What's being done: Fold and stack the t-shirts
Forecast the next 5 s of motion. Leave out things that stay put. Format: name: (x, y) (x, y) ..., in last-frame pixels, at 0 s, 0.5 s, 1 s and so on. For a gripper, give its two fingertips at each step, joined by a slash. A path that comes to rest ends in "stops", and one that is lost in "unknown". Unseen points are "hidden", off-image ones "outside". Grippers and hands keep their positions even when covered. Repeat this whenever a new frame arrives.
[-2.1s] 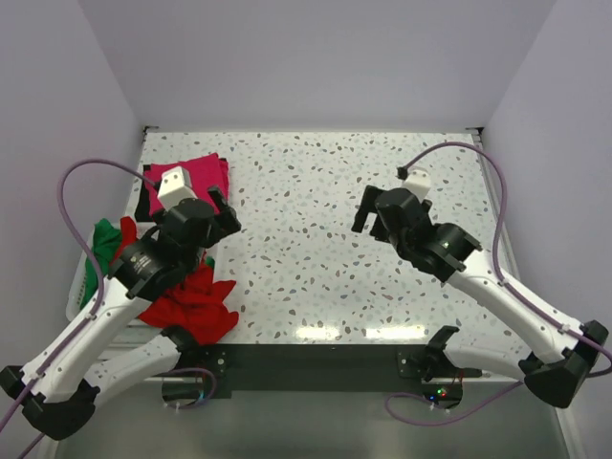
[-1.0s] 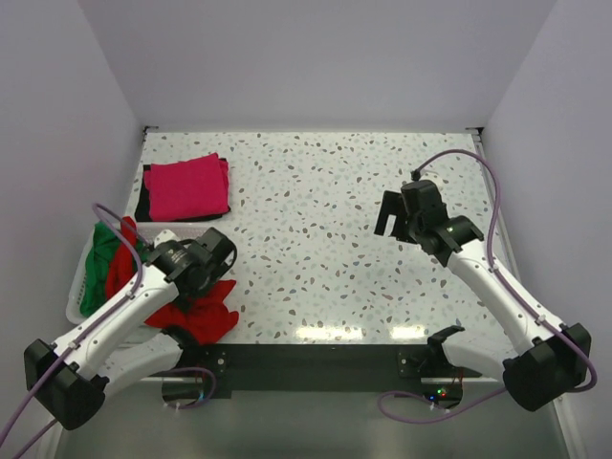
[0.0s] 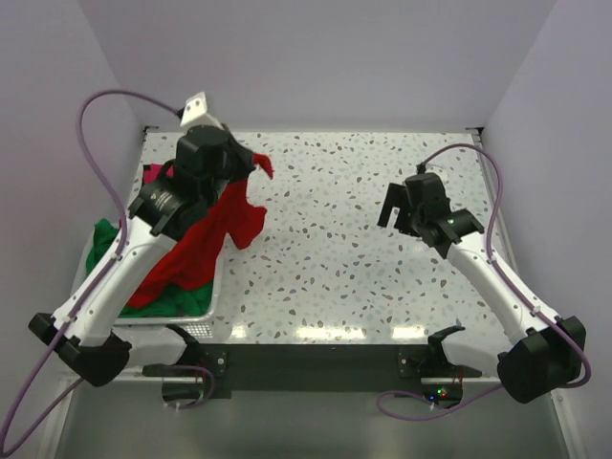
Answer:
red t-shirt: (198, 237) (325, 159) (353, 227) (355, 233) (355, 233) (355, 233) (355, 233) (356, 234) (359, 234) (369, 206) (369, 195)
robot's left gripper: (251, 151)/(251, 151) (330, 45)/(330, 45) (274, 169)/(290, 165) (290, 239)/(307, 236) (320, 256)/(335, 254) (312, 237)/(327, 232) (293, 216)/(309, 211) (285, 212)/(299, 210) (283, 220)/(295, 218) (299, 188)/(299, 188) (257, 153)/(257, 153)
robot's right gripper: (383, 217)/(417, 226) (390, 202)/(423, 214) (402, 214)/(436, 229) (383, 234)/(415, 245) (391, 240)/(413, 251) (382, 246)/(394, 251) (383, 253)/(390, 255) (393, 248)/(393, 248) (397, 246)/(397, 246) (422, 200)/(422, 200) (465, 171)/(465, 171)

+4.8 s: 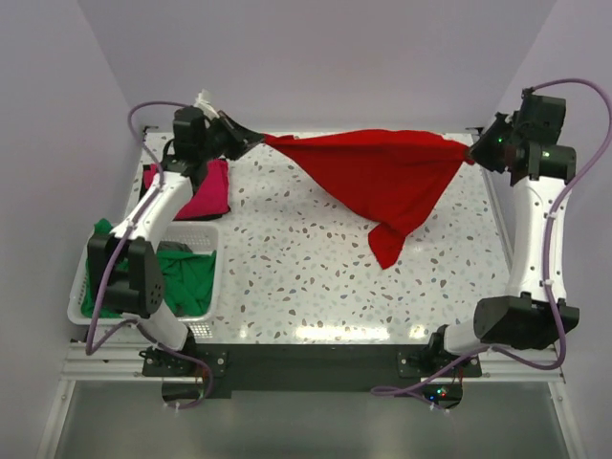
red t-shirt: (379, 178) (355, 221) (354, 227) (354, 228) (354, 228) (359, 225) (384, 209) (372, 159) (382, 156) (385, 200) (400, 162)
robot's left gripper: (265, 138)/(265, 138) (252, 230)/(259, 223) (299, 223)/(308, 223) (300, 261)/(308, 263) (301, 262)/(303, 263) (292, 250)/(292, 250) (270, 196)/(270, 196) (251, 88)/(251, 88) (212, 40)/(212, 40) (261, 83)/(261, 83) (253, 67)/(253, 67)
robot's right gripper: (467, 153)/(467, 153) (437, 249)/(437, 249) (431, 253)/(432, 254) (430, 252)/(431, 252) (429, 255)/(431, 257) (429, 260)/(429, 260) (442, 212)/(442, 212) (499, 97)/(499, 97) outside (524, 60)/(524, 60) (547, 39)/(547, 39)

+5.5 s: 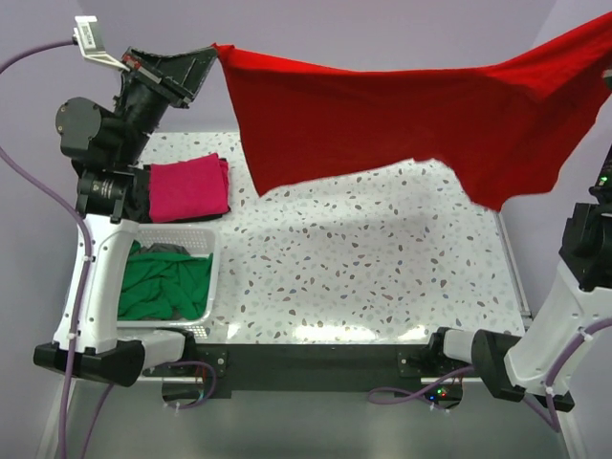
red t-shirt: (416, 117) (384, 201) (360, 232) (360, 232) (359, 232) (365, 217) (370, 205) stops
robot's left gripper: (213, 48)/(213, 48) (264, 104)/(264, 104) (274, 156)/(285, 148) (282, 184)/(295, 177) (281, 195)/(294, 189) (290, 179)/(301, 174) (298, 166)/(307, 161) (265, 163)/(273, 161) (247, 221)/(250, 220) (248, 228)/(253, 228) (249, 234)/(254, 233)
robot's right gripper: outside (508, 60)/(508, 60) (453, 124)/(480, 142) (425, 209)/(451, 226) (416, 225)/(439, 243) (419, 206)/(441, 224) (419, 183)/(440, 200) (421, 172)/(444, 188) (429, 168)/(454, 184) (425, 186)/(450, 201) (426, 185)/(452, 200)

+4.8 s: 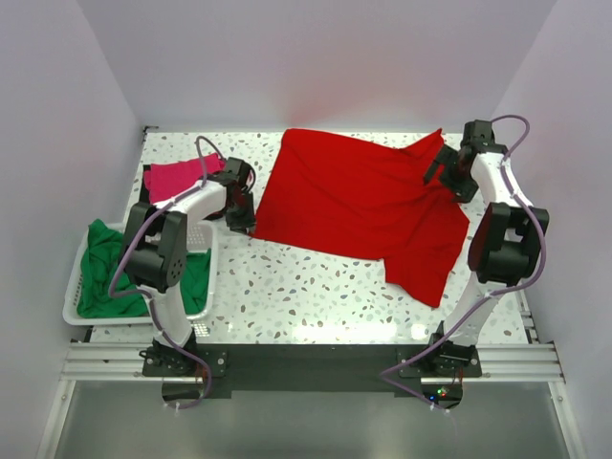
robot's left gripper: (248, 232)/(253, 232) (252, 236)/(252, 236) (251, 228)/(251, 228) (251, 224)/(251, 224) (252, 212)/(252, 212) (256, 201)/(256, 201) stops
robot's right gripper: (426, 185)/(451, 200) (426, 190)/(452, 206) (422, 243)/(448, 259) (416, 251)/(439, 267) (415, 234)/(437, 249) (417, 219)/(440, 233) (424, 267)/(444, 278) (429, 284)/(442, 291) (436, 283)/(448, 291) (435, 283)/(441, 286) (436, 284)/(436, 284)

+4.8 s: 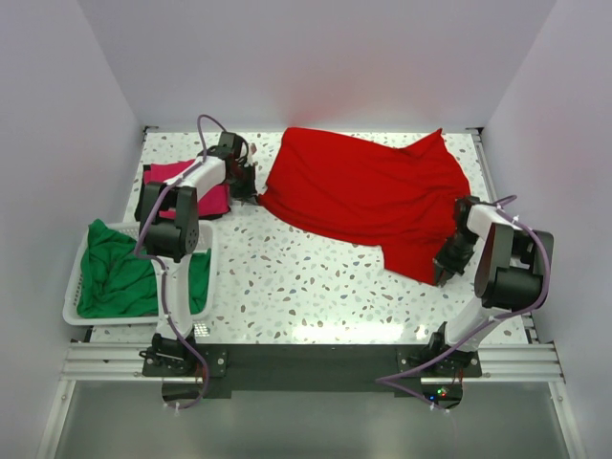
red t-shirt: (373, 195) (371, 200) (370, 204) (368, 209) (369, 206) (371, 198) (372, 194) stops
robot's left gripper: (258, 202)/(258, 202) (254, 213)/(254, 213) (246, 220)/(246, 220) (240, 235)/(240, 235) (252, 203)/(252, 203) (264, 177)/(264, 177) (266, 172)/(266, 172) (266, 168)/(266, 168) (265, 167)/(266, 167) (258, 184)/(270, 180) (255, 199)/(266, 196)
robot's right gripper: (437, 284)/(437, 284) (437, 286)/(437, 286) (431, 299)/(431, 299) (427, 307)/(427, 307) (428, 275)/(428, 275) (438, 233)/(438, 233) (449, 205)/(449, 205) (455, 201)/(455, 201) (456, 200)/(456, 200) (444, 199)/(459, 211) (445, 243)/(456, 251)

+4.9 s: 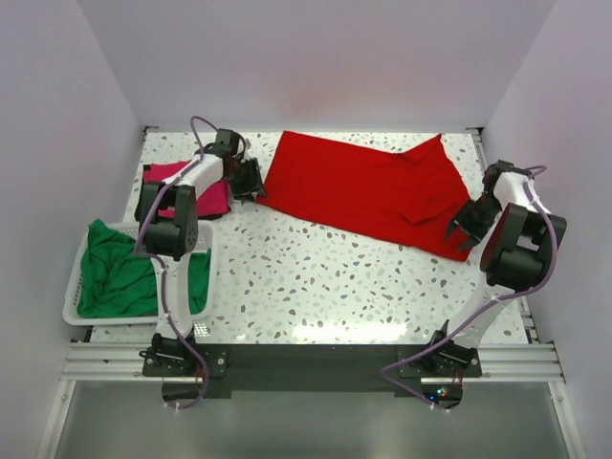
red t-shirt: (372, 191) (372, 192) (373, 196) (370, 209) (369, 213) (369, 213) (368, 213) (367, 213) (366, 213) stops
robot's left gripper: (255, 199)/(266, 195) (260, 201)/(264, 199) (262, 200)/(262, 200) (254, 211)/(254, 211) (251, 197)/(263, 195) (273, 219)/(285, 217) (272, 223)/(283, 222) stops
robot's right gripper: (445, 241)/(456, 249) (449, 248)/(460, 256) (450, 255)/(460, 262) (449, 279)/(460, 286) (447, 257)/(462, 265) (420, 253)/(434, 259) (415, 238)/(428, 244) (409, 226)/(421, 232) (399, 212)/(412, 217) (397, 218)/(406, 221) (397, 224)/(406, 227)

